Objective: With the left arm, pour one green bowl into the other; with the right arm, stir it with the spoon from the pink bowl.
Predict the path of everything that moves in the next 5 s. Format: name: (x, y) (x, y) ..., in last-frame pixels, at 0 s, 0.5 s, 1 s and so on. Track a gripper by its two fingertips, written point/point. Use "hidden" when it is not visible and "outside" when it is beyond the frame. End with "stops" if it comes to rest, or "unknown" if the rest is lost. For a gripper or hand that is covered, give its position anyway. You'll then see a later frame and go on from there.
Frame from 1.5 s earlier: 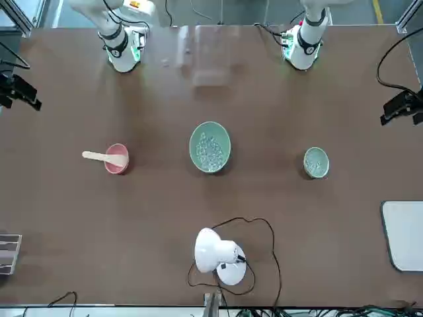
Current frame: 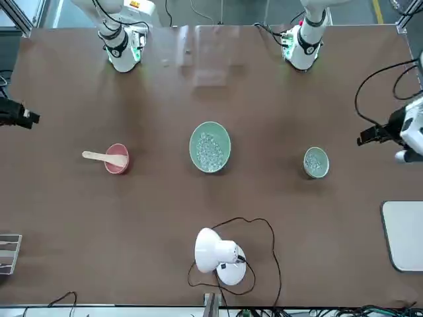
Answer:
small green bowl: (316, 163) (316, 163) (316, 163) (316, 163) (317, 165) (318, 166) (316, 165) (299, 154) (279, 146) (259, 141) (248, 136)
left gripper: (39, 117)/(37, 123) (48, 124)/(47, 131) (57, 131)/(57, 140) (65, 139)/(67, 148) (70, 142)/(71, 152) (75, 146)/(75, 156) (80, 149)/(80, 160) (86, 148)/(84, 158) (90, 147)/(88, 156) stops
right gripper: (358, 139)/(359, 145) (346, 145)/(348, 151) (335, 151)/(336, 158) (323, 157)/(325, 164) (325, 158)/(327, 165) (326, 159)/(328, 166) (324, 157)/(327, 164) (307, 144)/(310, 151) (283, 136)/(288, 143) (260, 132)/(265, 137) (250, 128)/(254, 131)

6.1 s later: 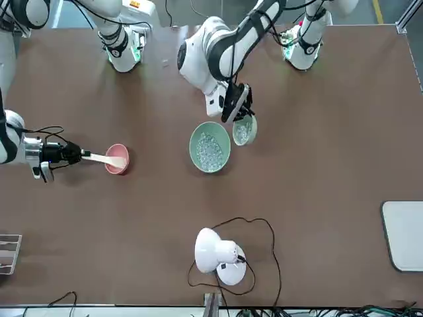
small green bowl: (245, 129) (240, 132) (236, 134) (231, 135) (229, 138) (229, 141) (229, 140) (230, 136) (233, 133) (236, 138) (239, 149)
wooden spoon: (106, 160) (103, 158) (92, 156) (84, 153) (82, 152) (80, 152) (79, 149) (91, 148) (104, 147) (114, 143) (123, 139)
left gripper: (91, 153)/(90, 156) (88, 150)/(87, 154) (75, 148)/(74, 152) (65, 145)/(65, 149) (64, 143)/(63, 147) (63, 141)/(62, 145) (62, 136)/(61, 140) (77, 134)/(75, 138) (92, 132)/(90, 137) (103, 129)/(101, 134) (113, 126)/(112, 130)
right gripper: (250, 115)/(254, 114) (244, 117)/(248, 115) (239, 119)/(243, 117) (233, 122)/(237, 120) (230, 125)/(234, 123) (230, 128)/(234, 126) (230, 126)/(235, 124) (231, 121)/(235, 119) (231, 116)/(235, 114) (235, 123)/(239, 121) (240, 135)/(245, 133)

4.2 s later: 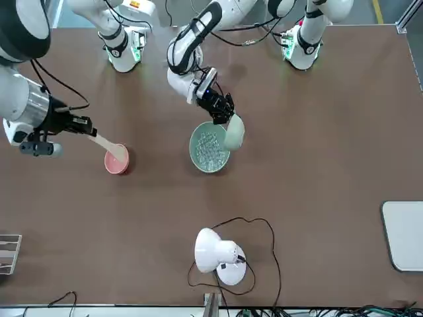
small green bowl: (235, 132) (237, 143) (240, 153) (258, 160) (280, 167) (302, 172) (323, 177) (324, 172) (320, 174) (317, 174) (315, 173)
wooden spoon: (108, 146) (117, 141) (126, 137) (150, 133) (177, 129) (194, 126) (202, 124) (201, 130) (200, 136) (202, 137) (211, 135)
left gripper: (97, 131)/(95, 136) (107, 128)/(106, 132) (118, 124)/(116, 129) (142, 120)/(141, 124) (170, 115)/(169, 119) (188, 112)/(185, 116) (198, 110)/(195, 113) (197, 116)/(194, 119) (197, 124)/(194, 127) (200, 124)/(196, 127) (210, 121)/(207, 123)
right gripper: (232, 116)/(236, 114) (237, 128)/(241, 126) (242, 140)/(247, 138) (259, 149)/(263, 147) (279, 158)/(283, 154) (303, 165)/(307, 161) (329, 171)/(334, 168) (330, 164)/(335, 167) (324, 165)/(330, 167) (321, 165)/(327, 166) (318, 168)/(324, 168)

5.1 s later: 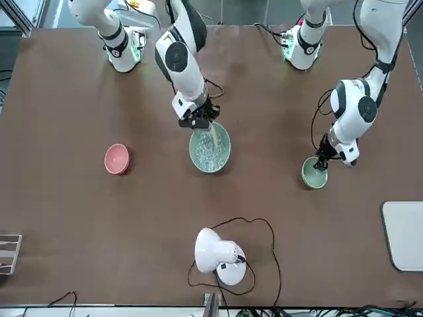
wooden spoon: (213, 134) (208, 151) (206, 148) (210, 142) (211, 140) (206, 142) (199, 142) (180, 137) (160, 131) (141, 129) (122, 132)
left gripper: (213, 121)/(210, 123) (207, 139)/(204, 141) (205, 136)/(202, 138) (210, 131)/(207, 133) (211, 129)/(208, 131) (206, 129)/(203, 131) (198, 128)/(195, 130) (176, 121)/(173, 124) (154, 115)/(152, 119) (133, 114)/(131, 118) (112, 119)/(110, 123)
right gripper: (317, 168)/(324, 169) (323, 176)/(330, 179) (332, 177)/(340, 181) (343, 174)/(352, 179) (353, 163)/(361, 169) (361, 149)/(367, 155) (368, 135)/(372, 142) (369, 128)/(372, 135) (370, 120)/(373, 127) (372, 115)/(374, 123) (377, 115)/(379, 122)

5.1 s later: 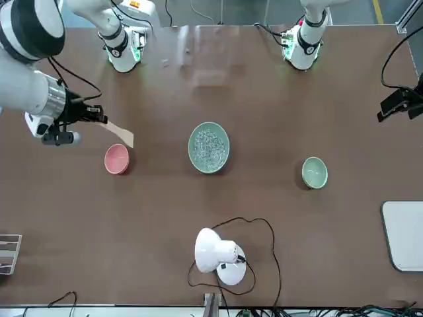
wooden spoon: (118, 132) (102, 140) (93, 144) (92, 146) (96, 148) (101, 152) (103, 154) (104, 154) (104, 156) stops
left gripper: (108, 120)/(106, 124) (91, 127)/(89, 132) (81, 132)/(79, 136) (79, 132)/(77, 137) (83, 135)/(81, 139) (87, 139)/(85, 143) (90, 142)/(88, 146) (91, 143)/(89, 147) (91, 144)/(89, 148) stops

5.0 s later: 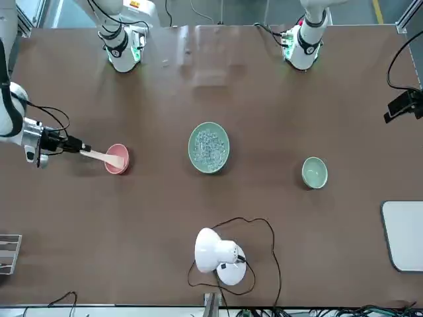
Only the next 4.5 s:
left gripper: (91, 147)/(89, 151) (91, 150)/(89, 154) (90, 151)/(88, 155) (88, 152)/(86, 157) (83, 154)/(81, 159) (74, 155)/(72, 160) (59, 150)/(57, 157) (40, 135)/(38, 142) (45, 113)/(43, 120) (50, 91)/(48, 98)

